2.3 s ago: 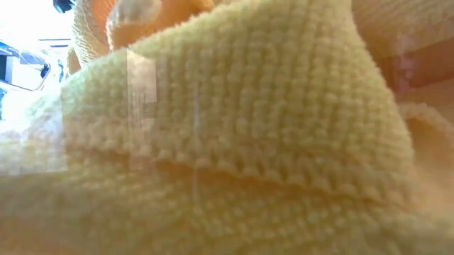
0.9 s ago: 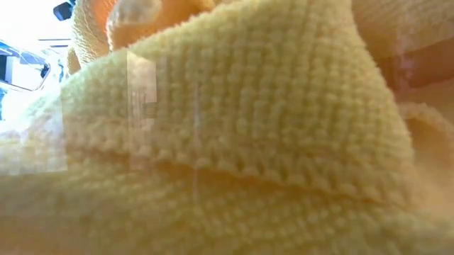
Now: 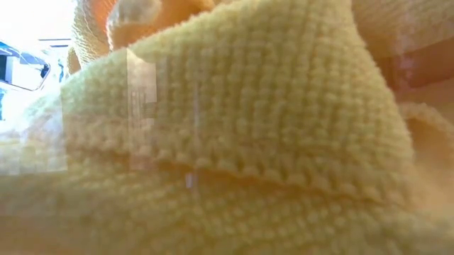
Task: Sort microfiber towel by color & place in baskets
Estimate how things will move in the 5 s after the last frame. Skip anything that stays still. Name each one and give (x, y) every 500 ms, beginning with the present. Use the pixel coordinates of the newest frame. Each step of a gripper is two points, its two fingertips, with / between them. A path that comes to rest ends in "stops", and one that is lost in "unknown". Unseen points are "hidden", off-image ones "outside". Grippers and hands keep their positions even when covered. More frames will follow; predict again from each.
robot's left gripper: (159, 21)/(163, 12) outside outside outside outside outside outside outside outside outside outside
robot's right gripper: (252, 42)/(257, 43) (257, 20)/(260, 20) (267, 5)/(271, 8) outside/(290, 7) (307, 22)/(307, 31) (317, 32)/(316, 43) (330, 37)/(328, 48) (337, 37)/(334, 48) (334, 57)/(333, 65) (334, 90)/(333, 89) (341, 98)/(338, 99)

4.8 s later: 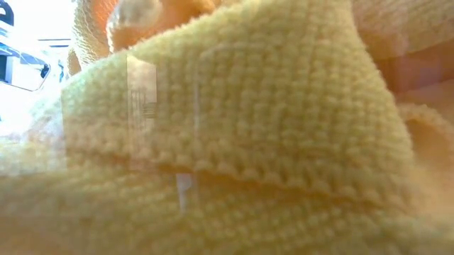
robot's right gripper: (335, 94)/(334, 94) (344, 81)/(341, 83) (357, 38)/(351, 46) (373, 11)/(363, 23) outside/(376, 2) outside/(378, 0) outside/(377, 2) outside/(377, 3) outside/(376, 6) outside/(375, 6) outside/(374, 10)

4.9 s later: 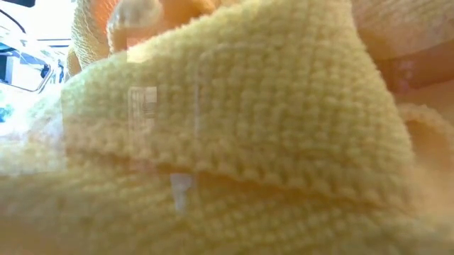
robot's left gripper: outside outside outside (104, 22)/(97, 10) (121, 56)/(122, 47) (121, 56)/(124, 49) (119, 52)/(123, 46) (121, 42)/(123, 36) (118, 47)/(120, 40) (123, 35)/(119, 23) (115, 14)/outside
robot's right gripper: outside/(375, 9) outside/(374, 12) outside/(374, 13) (386, 3)/(373, 16) (386, 3)/(373, 16) (385, 3)/(373, 16) (385, 3)/(372, 17) (382, 19)/(370, 33) (377, 37)/(367, 48) (377, 37)/(366, 49) (373, 41)/(364, 52)

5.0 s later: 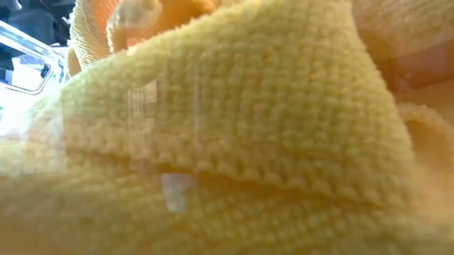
robot's left gripper: (115, 14)/outside (100, 7)/outside (103, 24)/(86, 6) (106, 36)/(90, 19) (108, 49)/(94, 33) (109, 52)/(94, 38) stops
robot's right gripper: (373, 41)/(364, 52) (373, 42)/(364, 53) (373, 42)/(364, 53) (373, 43)/(364, 55) (374, 61)/(364, 69) stops

